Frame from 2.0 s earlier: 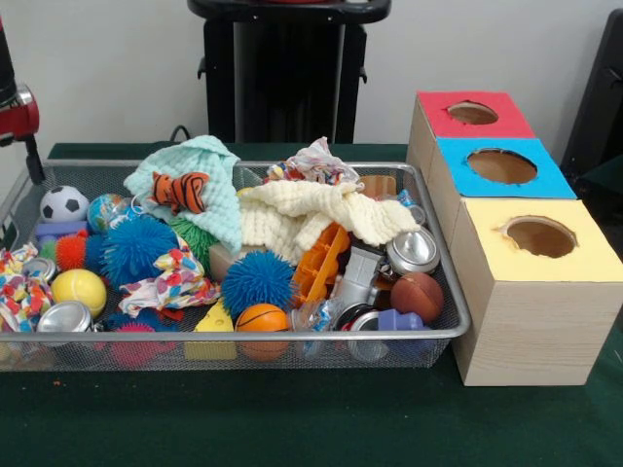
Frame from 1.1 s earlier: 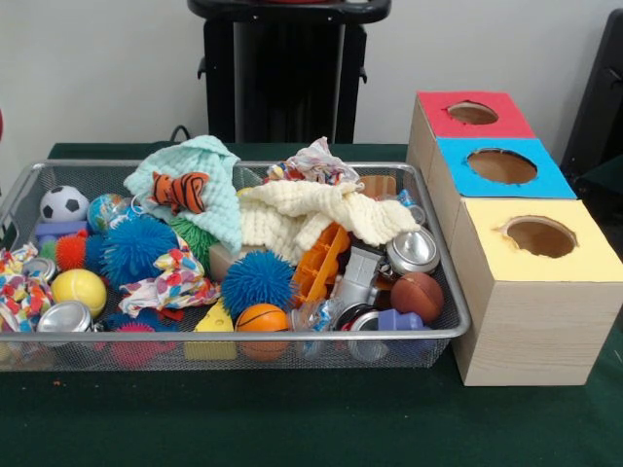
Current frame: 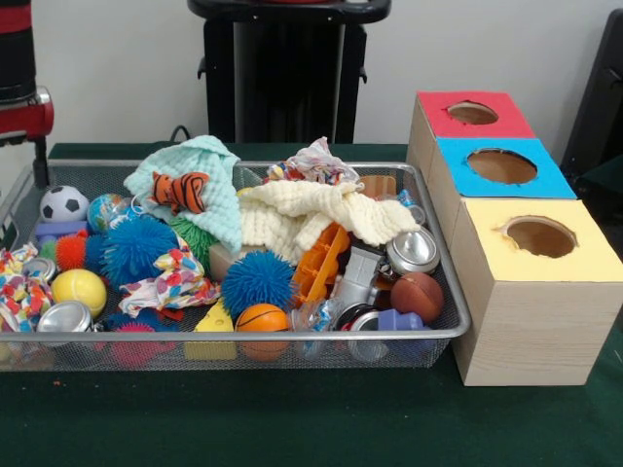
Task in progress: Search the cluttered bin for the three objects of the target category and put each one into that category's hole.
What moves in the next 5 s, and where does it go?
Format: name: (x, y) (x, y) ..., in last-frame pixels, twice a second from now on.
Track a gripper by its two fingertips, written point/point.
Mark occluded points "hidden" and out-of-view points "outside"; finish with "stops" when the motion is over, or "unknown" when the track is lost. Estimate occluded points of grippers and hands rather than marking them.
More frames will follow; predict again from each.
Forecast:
gripper: (31, 191)/outside (60, 190)/(26, 198) (86, 186)/(53, 193) (141, 178)/(112, 187) (171, 171)/(144, 180) (170, 185)/(143, 192) (173, 188)/(145, 196) (173, 190)/(144, 198) (175, 192)/(146, 200) (167, 193)/(137, 201) (166, 194)/(136, 202)

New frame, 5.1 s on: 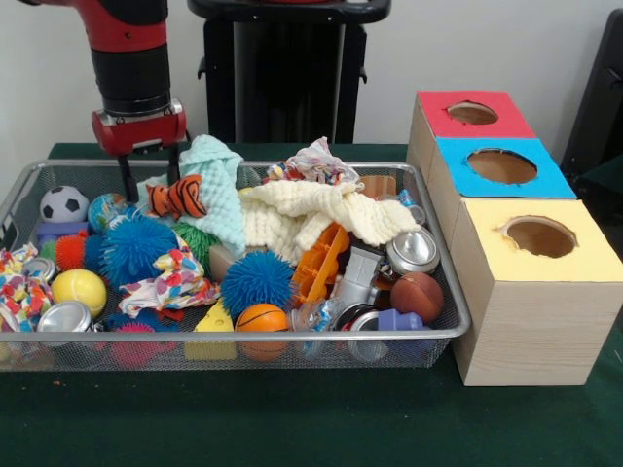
orange striped plush tiger: (176, 197) (174, 204) (173, 208) (175, 212) (175, 214) (172, 212) (172, 212) (172, 212) (172, 212) (179, 210) (185, 205)
gripper: (166, 195)/(136, 203) (161, 201)/(130, 209) (154, 200)/(122, 208) (160, 199)/(129, 207) (173, 184)/(143, 193) (155, 175)/(123, 185) (139, 179)/(105, 188) (139, 183)/(106, 192) (143, 199)/(109, 207) (164, 203)/(132, 211) (183, 189)/(153, 198)

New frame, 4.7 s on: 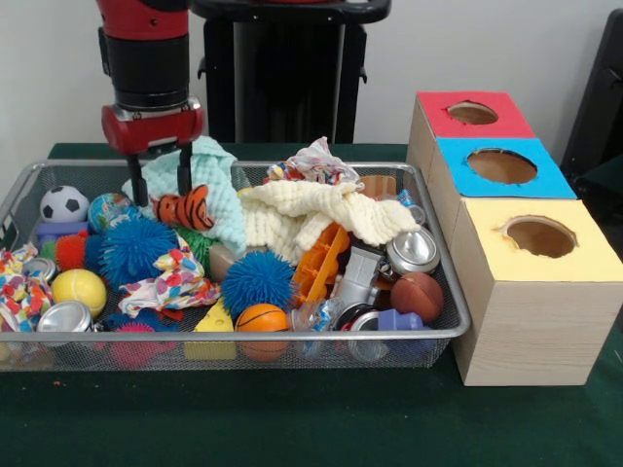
orange striped plush tiger: (183, 209) (187, 201) (204, 202) (204, 203) (202, 202) (198, 203) (197, 202) (196, 196) (192, 183) (185, 167) (185, 131)
gripper: (176, 199)/(145, 207) (186, 189)/(157, 198) (210, 203)/(183, 213) (213, 209)/(185, 220) (208, 209)/(181, 219) (191, 213)/(190, 214) (188, 214)/(187, 214) (190, 207)/(189, 207) (182, 192)/(181, 192) (177, 177)/(176, 177) (178, 136)/(177, 136)

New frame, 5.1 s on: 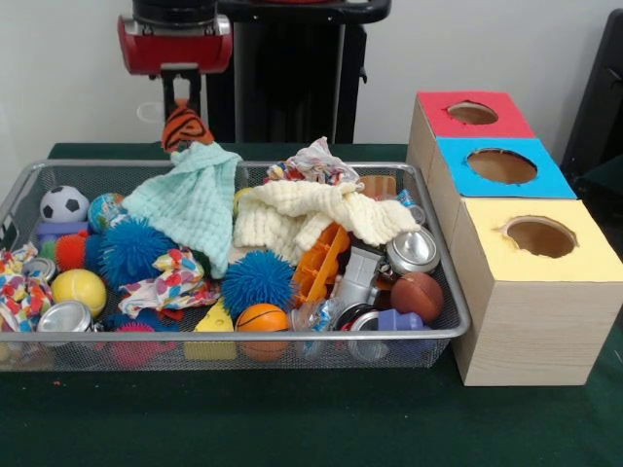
orange striped plush tiger: (185, 127) (206, 91) (239, 72) (293, 79) (385, 97) (492, 109) (534, 114) (537, 98) (483, 86) (418, 86) (417, 88)
gripper: (178, 134)/(177, 135) (203, 93)/(202, 93) (234, 82)/(233, 82) (289, 88)/(288, 88) (382, 109)/(381, 109) (492, 118)/(491, 118) (536, 123)/(535, 122) (536, 106)/(535, 106) (484, 93)/(484, 93) (418, 95)/(418, 95) (410, 97)/(410, 97)

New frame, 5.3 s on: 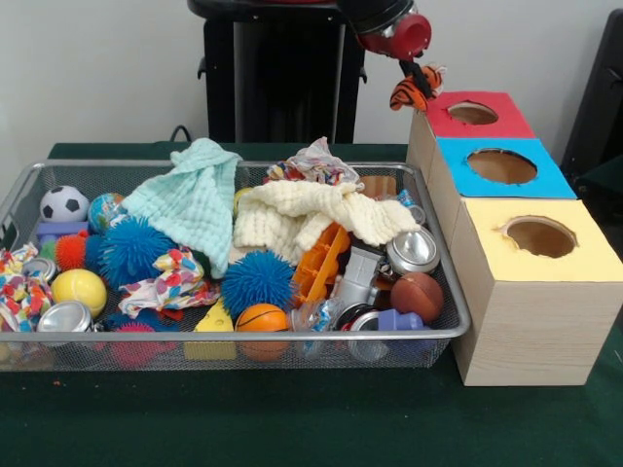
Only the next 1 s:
orange striped plush tiger: (417, 89) (425, 98) (432, 101)
gripper: (418, 96)/(417, 96) (426, 105)/(425, 105) (434, 110)/(433, 110)

